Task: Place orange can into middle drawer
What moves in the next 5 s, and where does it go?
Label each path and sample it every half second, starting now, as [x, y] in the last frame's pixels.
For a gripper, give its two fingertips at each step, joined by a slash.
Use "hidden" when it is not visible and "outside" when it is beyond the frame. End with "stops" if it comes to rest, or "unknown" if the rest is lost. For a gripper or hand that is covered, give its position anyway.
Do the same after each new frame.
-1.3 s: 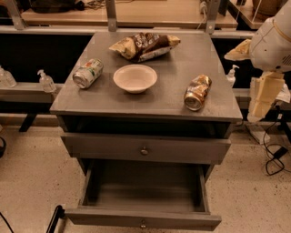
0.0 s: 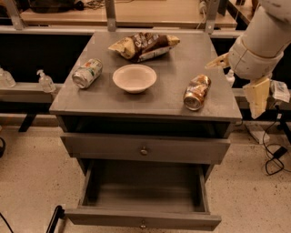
orange can: [197, 92] [197, 92] [197, 92] [197, 92] [196, 92] [197, 91] [206, 88] [217, 88] [218, 94] [212, 108] [205, 128]
robot gripper: [205, 67]/[255, 118] [187, 70]/[244, 108] [172, 76]/[232, 101] [170, 83]/[222, 103] [174, 89]/[212, 103] [180, 92]/[207, 103] [188, 88]/[216, 101] [199, 83]/[225, 104] [199, 87]/[225, 112] [193, 99]/[219, 126] [184, 119]/[211, 146]

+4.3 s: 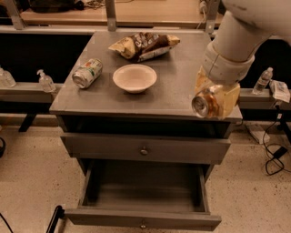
orange can: [215, 101] [207, 121] [205, 132] [210, 146] [213, 163] [212, 171] [209, 176] [204, 179] [221, 182] [217, 180] [208, 181]
robot gripper: [196, 92]/[221, 119] [187, 112]/[213, 139] [185, 121]/[210, 149] [192, 133]/[212, 163] [199, 148]/[212, 179] [200, 154]/[208, 186] [198, 158]/[203, 190] [198, 161]/[198, 193] [215, 164]/[217, 200] [212, 163]/[213, 198] [205, 166]/[203, 197]

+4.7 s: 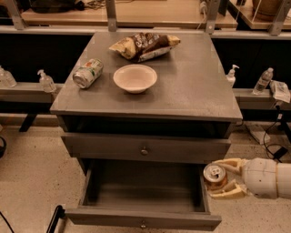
orange can: [216, 179] [204, 182] [194, 183] [185, 184] [178, 186] [174, 186] [173, 187] stops
robot gripper: [211, 163]/[211, 197] [202, 168]/[198, 197] [193, 171]/[188, 197] [184, 172]/[178, 196] [177, 175]/[171, 197] [174, 175]/[168, 197] [173, 176]/[167, 198] stops

